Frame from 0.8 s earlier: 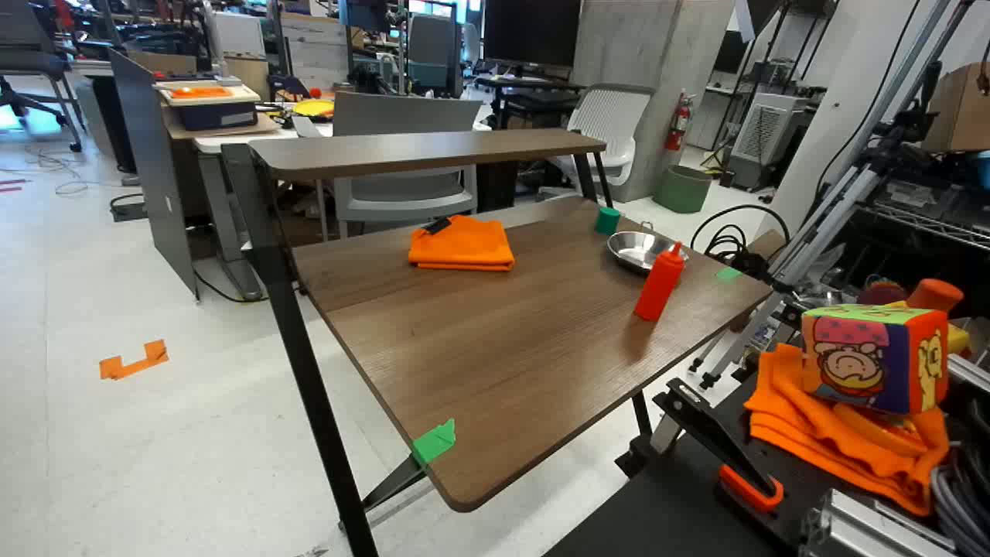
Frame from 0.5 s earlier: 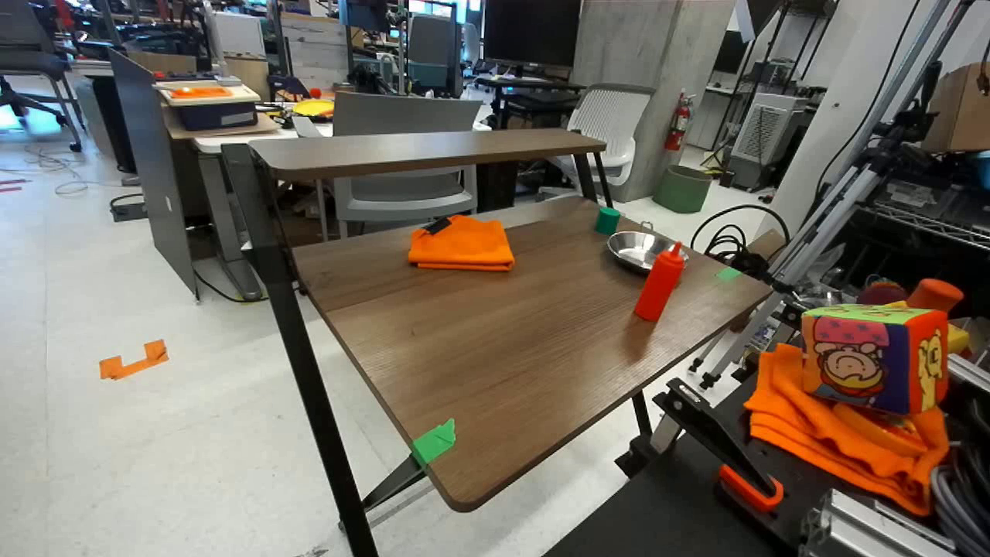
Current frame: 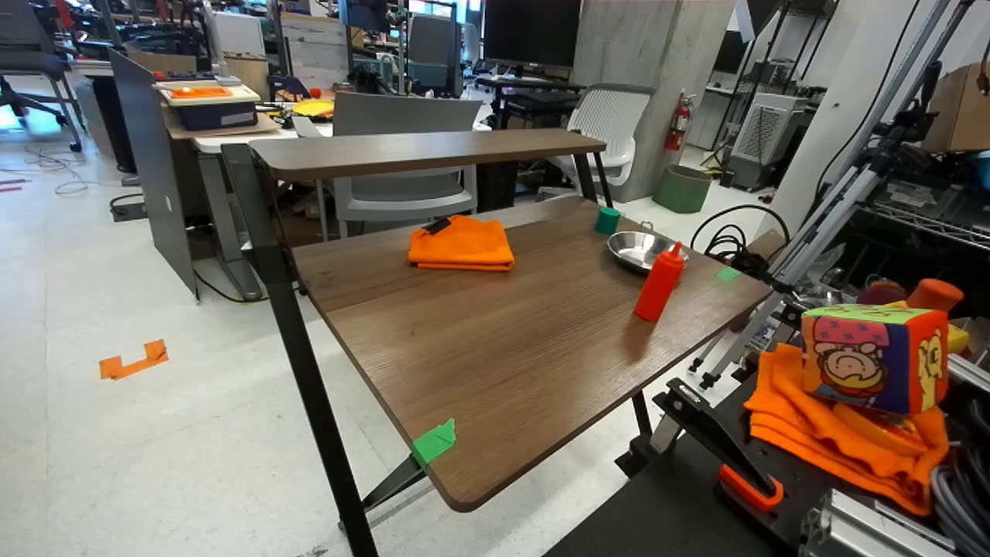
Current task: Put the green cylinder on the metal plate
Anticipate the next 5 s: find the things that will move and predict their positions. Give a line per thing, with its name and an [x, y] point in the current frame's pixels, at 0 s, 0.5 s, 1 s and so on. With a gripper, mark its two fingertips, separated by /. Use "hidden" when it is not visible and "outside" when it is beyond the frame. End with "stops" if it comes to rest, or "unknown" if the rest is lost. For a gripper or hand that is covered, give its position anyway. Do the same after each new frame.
green cylinder: [606, 221] [606, 221] [606, 221] [606, 221] [606, 221] [606, 221] [606, 221] [606, 221] [609, 220] [608, 207] [600, 185]
gripper: outside [921, 2]/[880, 2] [784, 60]/[736, 60] [703, 122]/[656, 122] [666, 161]/[621, 163] [643, 185]/[598, 189] [624, 201]/[580, 206] [627, 211]/[584, 220] [627, 218]/[602, 224] [622, 206]/[601, 211] [610, 179]/[590, 183]

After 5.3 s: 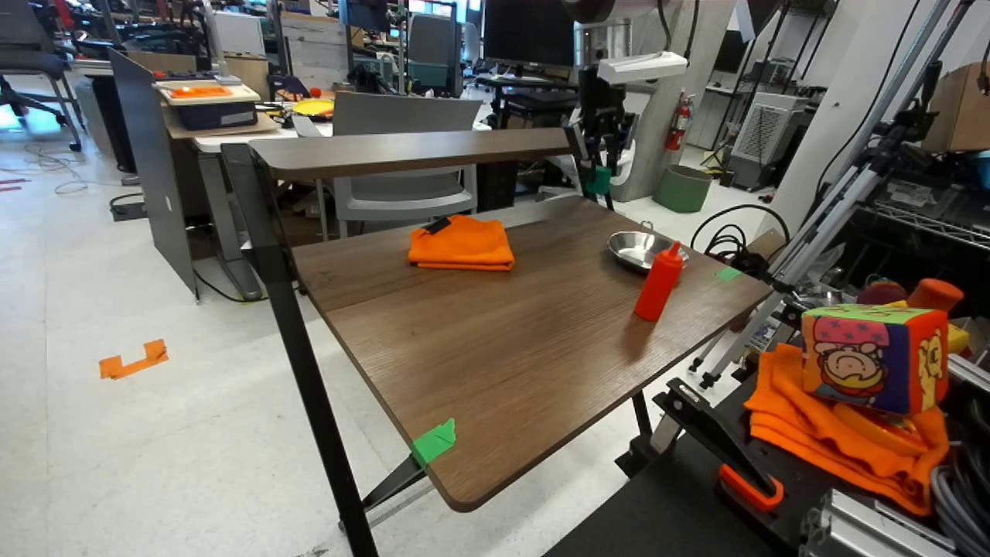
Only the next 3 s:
green cylinder: [599, 179] [621, 205] [650, 229] [661, 238] [656, 242] [648, 244] [646, 248]
gripper: [611, 176]/[593, 181] [631, 199]/[616, 208] [659, 225]/[647, 237] [672, 230]/[658, 242] [670, 233]/[654, 244] [656, 237]/[634, 249] [661, 197]/[621, 212]

